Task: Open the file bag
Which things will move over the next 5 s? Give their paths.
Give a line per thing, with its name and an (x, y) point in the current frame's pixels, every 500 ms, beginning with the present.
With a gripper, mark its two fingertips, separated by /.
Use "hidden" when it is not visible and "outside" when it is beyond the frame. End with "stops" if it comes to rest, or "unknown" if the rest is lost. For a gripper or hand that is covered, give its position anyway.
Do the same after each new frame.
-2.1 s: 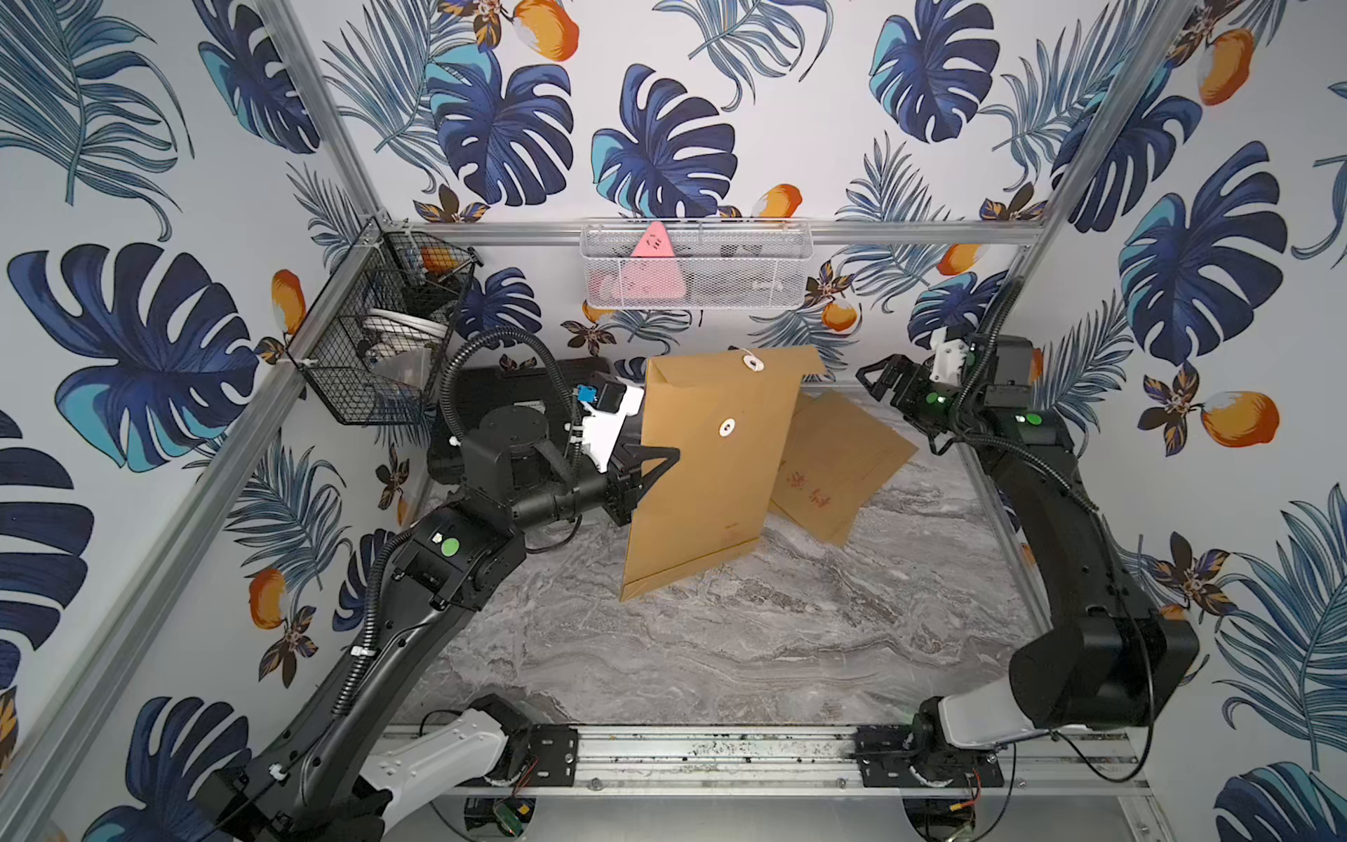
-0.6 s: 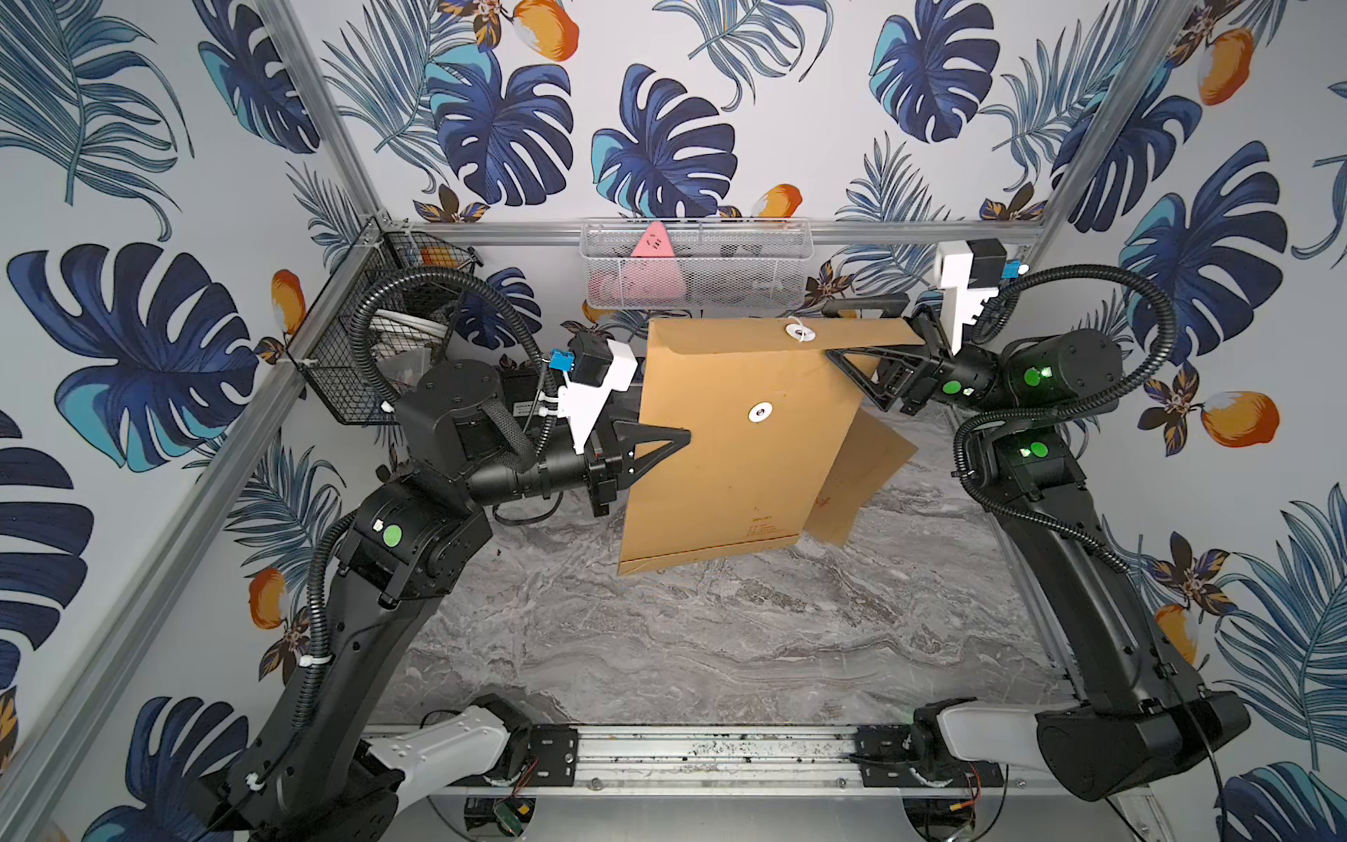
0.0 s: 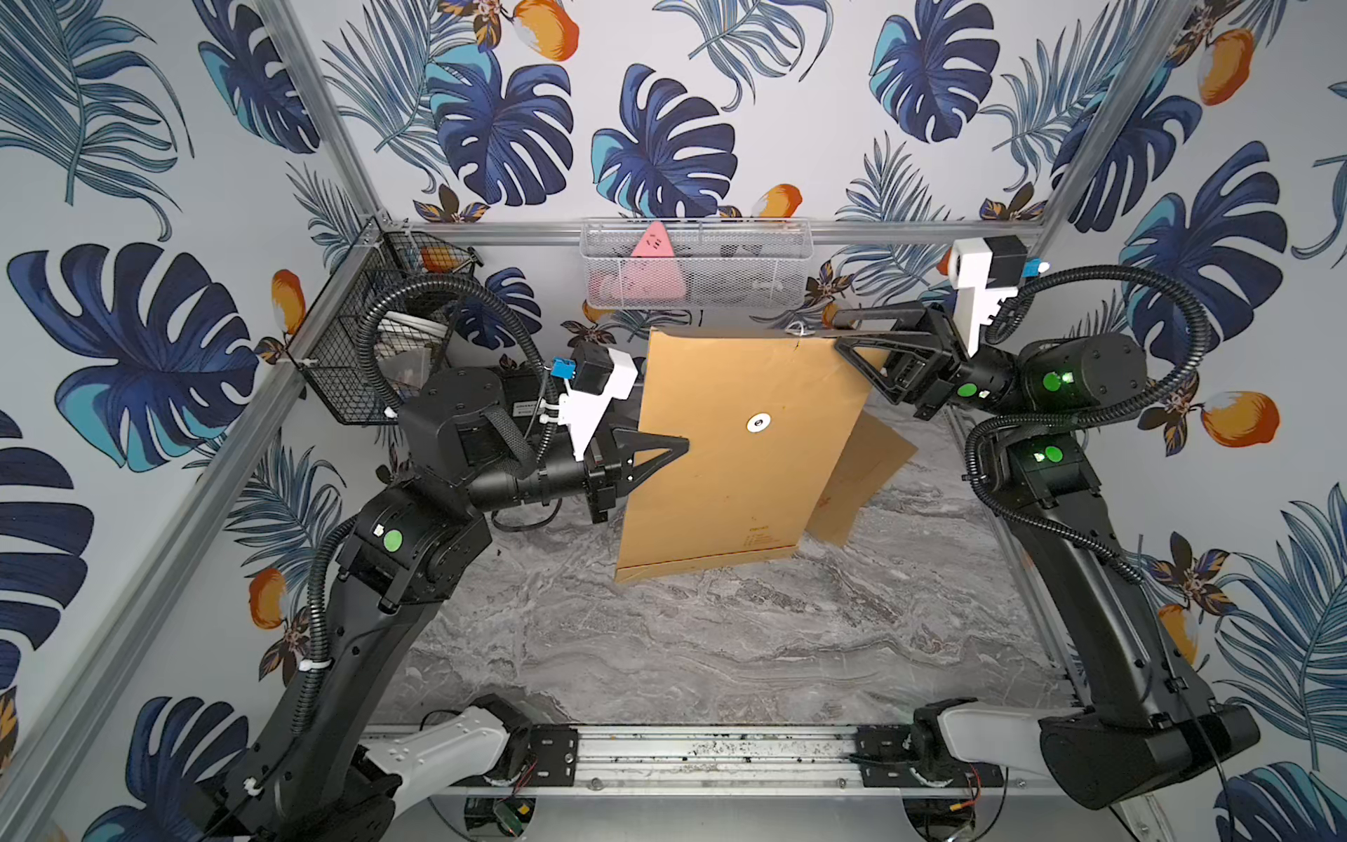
brown kraft file bag: (739, 448) (745, 432) (777, 423) (738, 467) (681, 524) (624, 582) (601, 590) stops
robot's left gripper: (686, 441)/(687, 443) (685, 442)/(686, 444) (643, 436)/(689, 462) (537, 392)/(600, 391) (545, 445)/(604, 444) (568, 530)/(616, 519) (562, 559)/(608, 543) (551, 546)/(601, 529) (657, 534)/(701, 537) (757, 479)/(781, 483) (770, 478)/(791, 483)
robot's right gripper: (839, 339)/(835, 317) (835, 332)/(835, 330) (830, 349)/(831, 348) (722, 414)/(723, 413) (698, 458)/(699, 459) (653, 492)/(654, 493) (633, 496)/(634, 497) (648, 480)/(680, 488) (756, 479)/(791, 494) (845, 496)/(862, 523) (873, 482)/(880, 511)

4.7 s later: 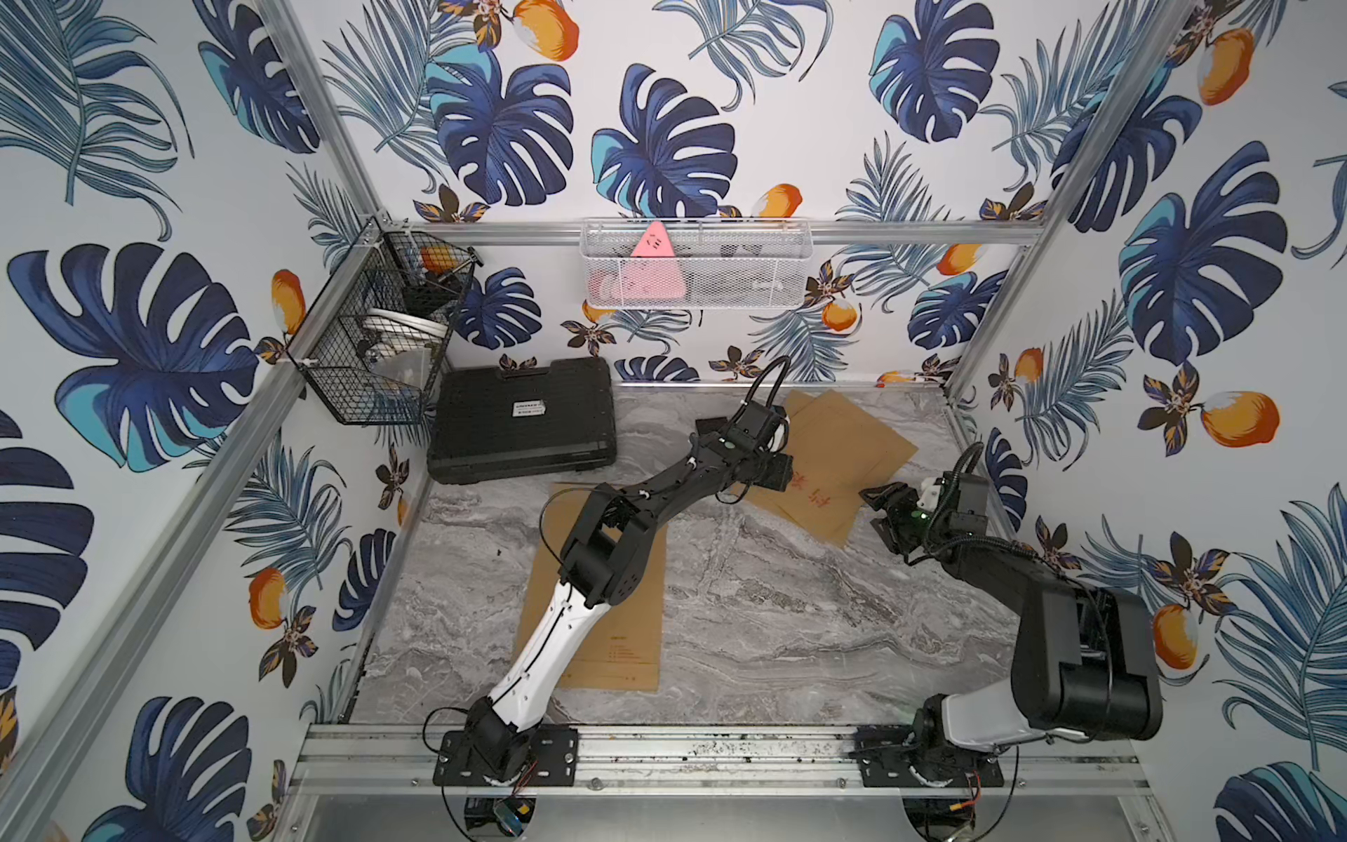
robot's left gripper: (771, 470)/(792, 475) (771, 478)/(792, 484) (772, 477)/(793, 484) (775, 478)/(796, 486) (776, 478)/(796, 487) (777, 476)/(798, 485) (776, 477)/(800, 487) (754, 430)/(797, 455) (760, 489)/(787, 535) (788, 479)/(805, 513) (790, 490)/(791, 493)
robot's right gripper: (861, 492)/(872, 520) (877, 480)/(884, 510) (872, 481)/(878, 509) (867, 472)/(868, 495) (867, 482)/(867, 489) (870, 480)/(872, 486) (869, 483)/(870, 485) (882, 472)/(882, 474) (891, 466)/(891, 468) (880, 473)/(880, 474) (876, 452)/(876, 461)

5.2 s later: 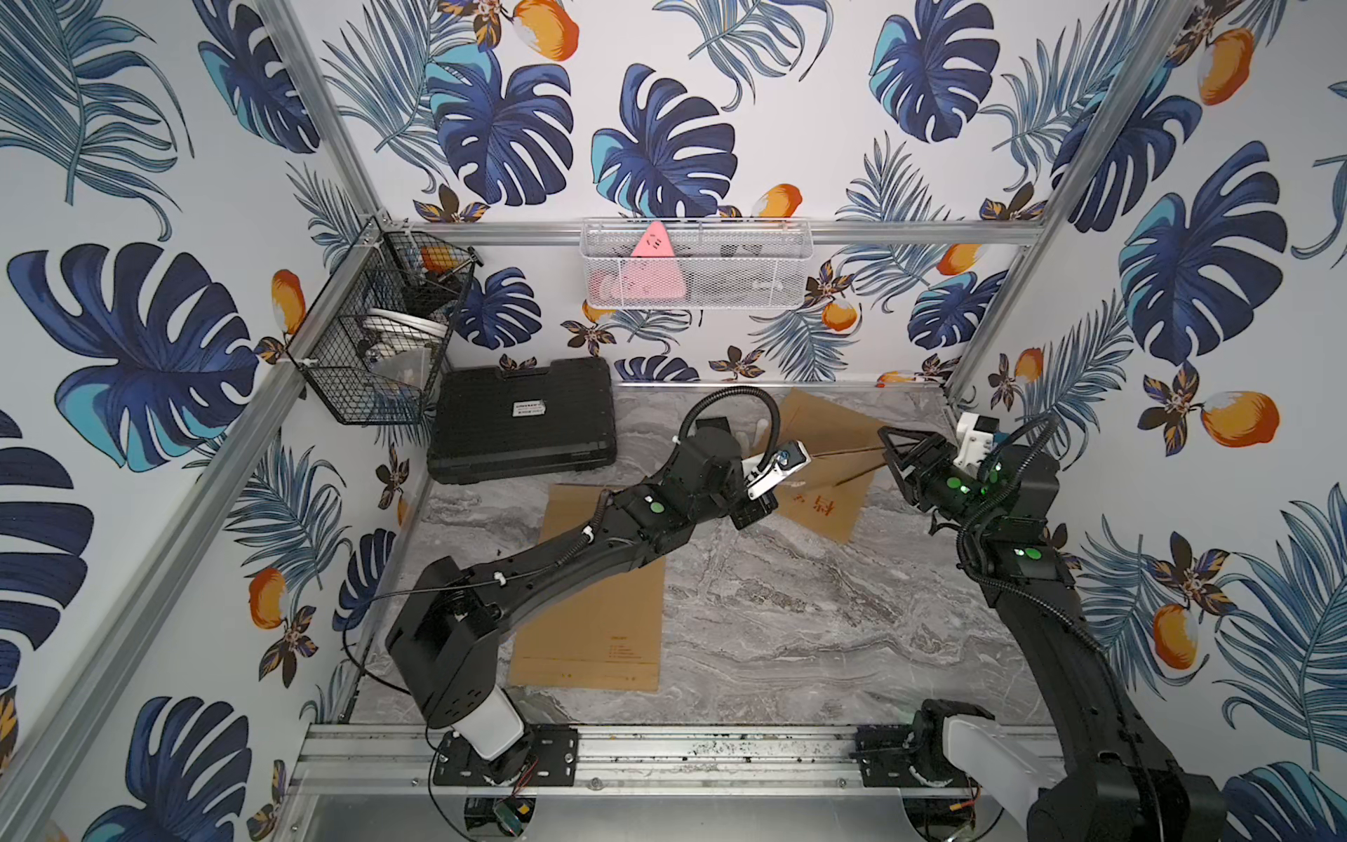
brown kraft file bag: (823, 463) (783, 480) (763, 508) (767, 520) (784, 531) (806, 519) (799, 488) (776, 462) (754, 432) (749, 419) (737, 429)
robot's left gripper: (782, 476)/(783, 477) (750, 464)/(751, 466) (724, 486)/(725, 488) (727, 498)/(728, 500) (725, 498)/(726, 503) (683, 484)/(728, 522) (659, 464)/(711, 488) (622, 419)/(660, 427) (649, 383)/(664, 399) (664, 366)/(660, 378) (669, 385)/(669, 392)
robot's right gripper: (881, 430)/(885, 452) (858, 416)/(880, 421) (807, 460)/(828, 427) (766, 481)/(776, 445) (769, 479)/(770, 476) (801, 435)/(802, 434) (829, 408)/(830, 407) (830, 375)/(830, 374) (836, 346)/(835, 345) stops

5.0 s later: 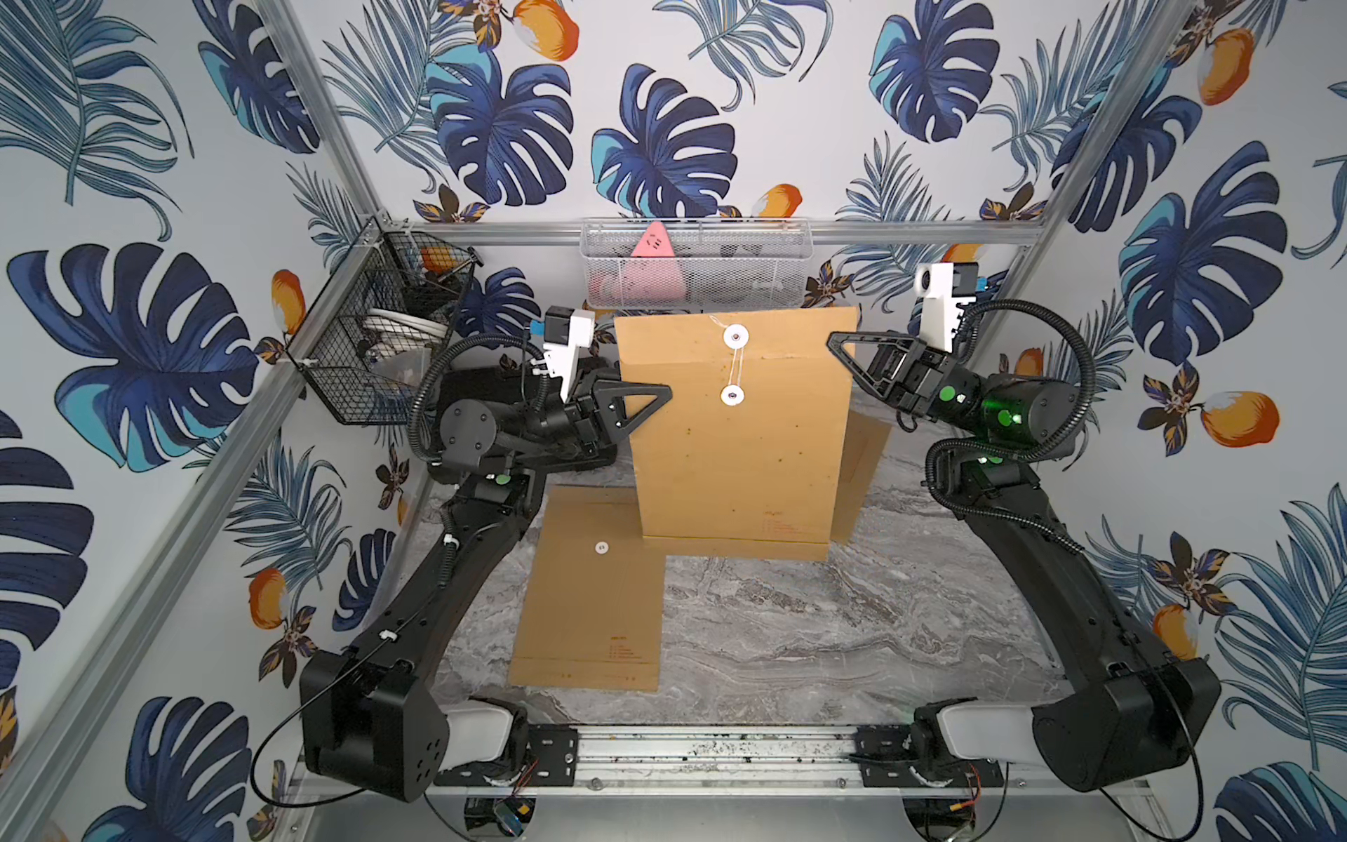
brown kraft file bag: (737, 429) (717, 460) (698, 491) (687, 508) (687, 510) (686, 514) (685, 515) (685, 514) (692, 509) (708, 499) (708, 493)
robot's left gripper: (669, 385)/(669, 392) (671, 388)/(671, 389) (682, 436)/(684, 437) (700, 476)/(701, 478) (702, 480)/(703, 482) (703, 482)/(704, 484) (701, 485)/(702, 487) (696, 487)/(697, 489) (697, 481)/(698, 482) (704, 464)/(705, 465) (700, 455)/(702, 456)
robot's right gripper: (832, 337)/(830, 336) (843, 339)/(839, 333) (821, 378)/(846, 366) (786, 434)/(801, 413) (765, 452)/(774, 438) (760, 458)/(766, 451) (772, 451)/(774, 449) (777, 451)/(778, 450) (780, 451)/(782, 450) (779, 454)/(780, 453) (760, 455)/(761, 454)

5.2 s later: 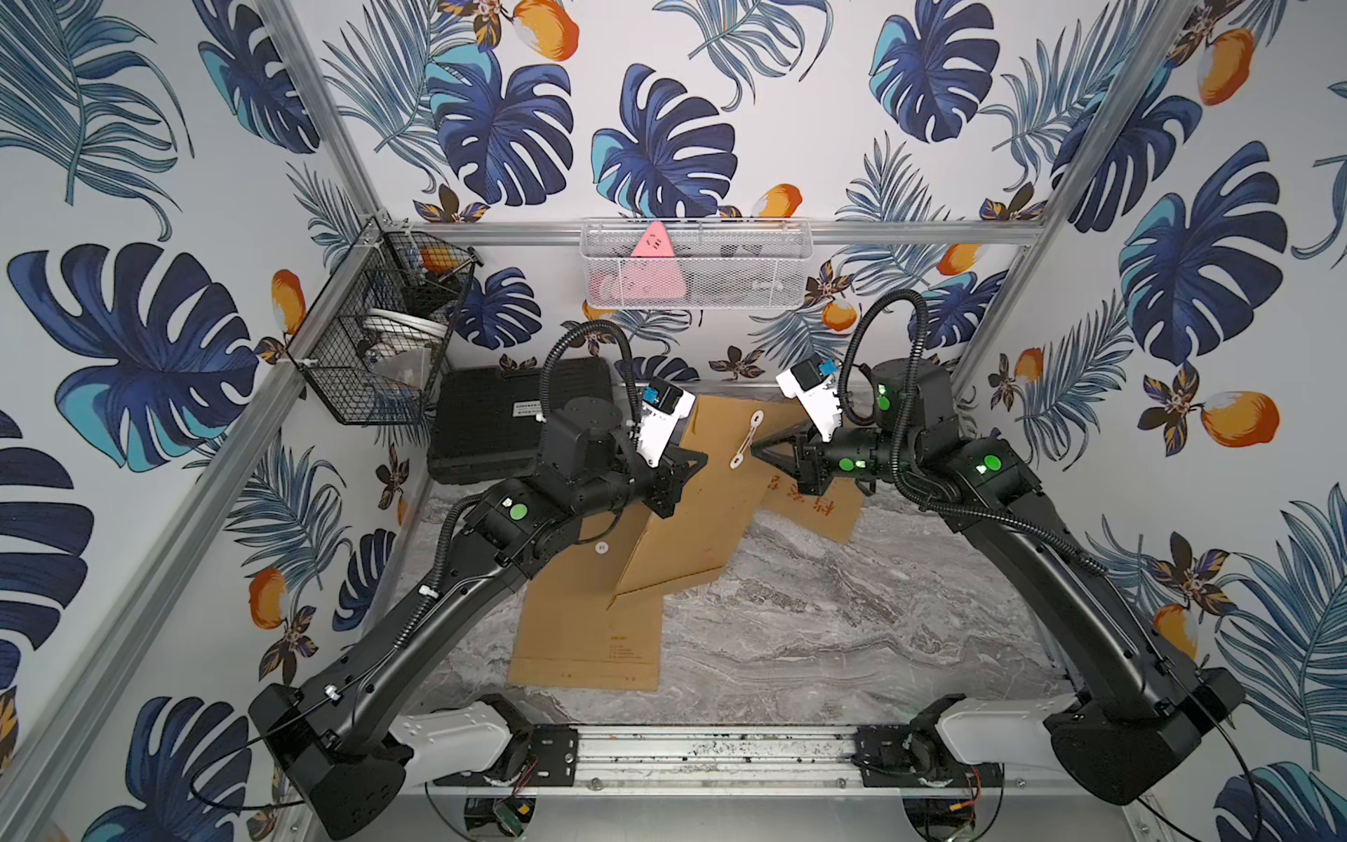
brown kraft file bag: (705, 493) (698, 500) (692, 505) (696, 506) (710, 509) (729, 505) (735, 493) (733, 479) (727, 467) stops
robot's left gripper: (705, 458)/(706, 459) (714, 470)/(716, 471) (711, 473)/(713, 474) (712, 479)/(714, 480) (717, 480)/(718, 482) (717, 473)/(719, 474) (717, 465)/(718, 466) (712, 445)/(713, 446) (711, 427)/(713, 428) (720, 429)/(722, 430) (726, 433)/(728, 434)
robot's right gripper: (753, 450)/(754, 449) (754, 434)/(755, 433) (759, 426)/(761, 425) (773, 416)/(775, 416) (806, 413)/(808, 412) (825, 412)/(826, 412) (825, 422)/(826, 422) (814, 428)/(815, 427) (793, 434)/(795, 433) (768, 440)/(769, 439) (751, 455)/(752, 454)

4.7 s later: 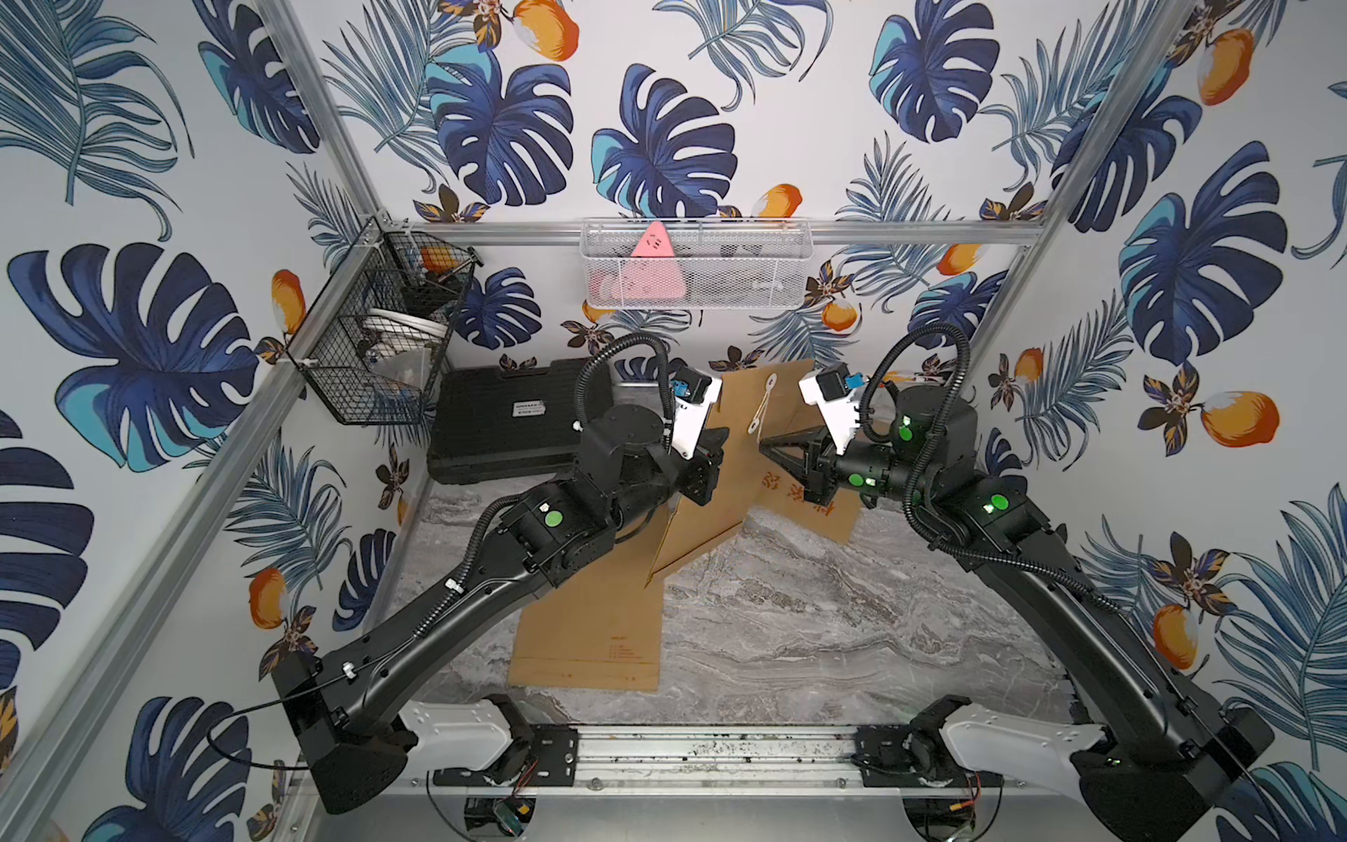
brown kraft file bag: (722, 467) (720, 469) (701, 495) (692, 510) (691, 519) (698, 520) (706, 503) (709, 481) (714, 463) stops
robot's left gripper: (726, 431)/(728, 432) (726, 435)/(728, 436) (721, 461)/(722, 462) (721, 478)/(723, 480) (721, 491)/(723, 494) (718, 490)/(719, 492) (717, 471)/(719, 472) (705, 449)/(707, 451) (696, 428)/(698, 429) (697, 415)/(699, 416) (705, 425)/(707, 426)
robot's right gripper: (761, 446)/(762, 445) (751, 455)/(752, 454) (777, 434)/(778, 433) (816, 414)/(818, 414) (835, 409)/(836, 408) (845, 413)/(848, 412) (850, 419)/(852, 419) (843, 425)/(845, 425) (821, 435)/(823, 434) (776, 451)/(778, 449) (742, 470)/(743, 469)

